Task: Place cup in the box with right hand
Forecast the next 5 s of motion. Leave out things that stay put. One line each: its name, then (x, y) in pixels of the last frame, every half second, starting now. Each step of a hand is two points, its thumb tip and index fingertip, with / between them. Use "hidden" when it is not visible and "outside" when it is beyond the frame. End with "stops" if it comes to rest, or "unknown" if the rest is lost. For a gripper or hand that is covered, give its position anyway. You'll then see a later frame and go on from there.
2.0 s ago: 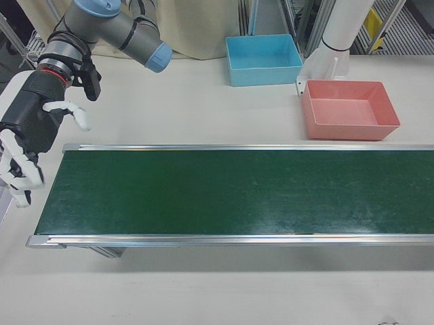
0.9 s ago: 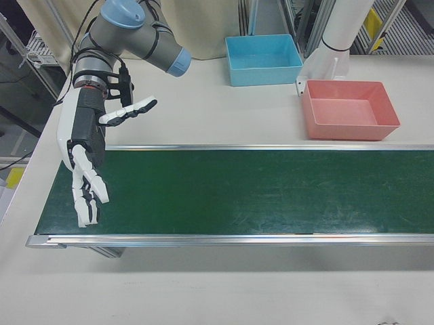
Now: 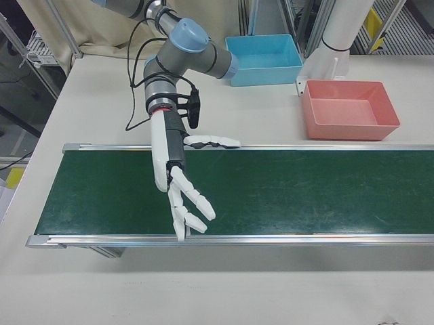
five-fingered robot hand: (239, 144)/(213, 218) (282, 162)/(269, 223) (309, 162)/(299, 220) (334, 160)/(325, 215) (348, 154)/(343, 213) (353, 145)/(354, 211) (358, 136)/(365, 210) (355, 134)/(368, 201) (355, 138)/(368, 200) (358, 144)/(367, 204) (361, 149)/(365, 206)

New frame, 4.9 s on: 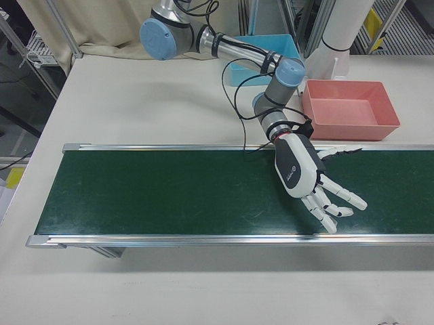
blue plastic cup: hidden hidden hidden hidden hidden hidden hidden hidden (433, 181) (433, 181) (423, 181)
five-fingered robot hand: (361, 148)/(366, 207) (362, 151)/(364, 203) (360, 153)/(358, 201) (343, 156)/(334, 211) (338, 148)/(330, 207) (333, 140)/(326, 203) (328, 131)/(321, 199) (339, 137)/(335, 203) (350, 143)/(348, 207) (352, 136)/(353, 208) (353, 137)/(356, 210)

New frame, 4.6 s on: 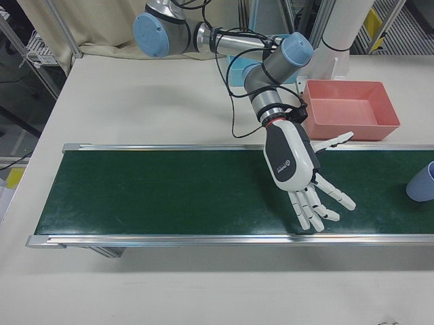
blue plastic cup: (433, 181) (420, 181) (407, 181) (394, 181) (380, 180) (366, 180) (355, 180) (346, 179) (338, 174) (351, 142) (364, 109)
five-fingered robot hand: (353, 134)/(354, 208) (353, 138)/(357, 211) (353, 142)/(360, 215) (353, 146)/(363, 217) (353, 146)/(362, 216) (352, 147)/(361, 215) (352, 147)/(361, 215) (351, 148)/(360, 214) (342, 159)/(358, 201) (350, 127)/(374, 166) (358, 95)/(389, 131)

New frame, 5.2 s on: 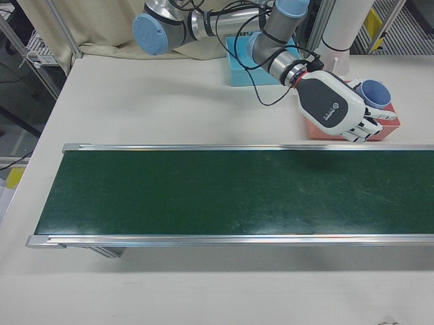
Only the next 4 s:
blue plastic cup: (370, 96) (375, 85) (381, 73) (383, 72) (376, 83) (362, 106) (361, 116) (367, 121) (370, 124)
five-fingered robot hand: (361, 82)/(395, 116) (370, 72)/(398, 102) (378, 62)/(400, 87) (387, 56)/(403, 90) (391, 51)/(405, 90) (389, 47)/(405, 85) (351, 73)/(363, 114) (297, 112)/(301, 158) (262, 137)/(262, 186)

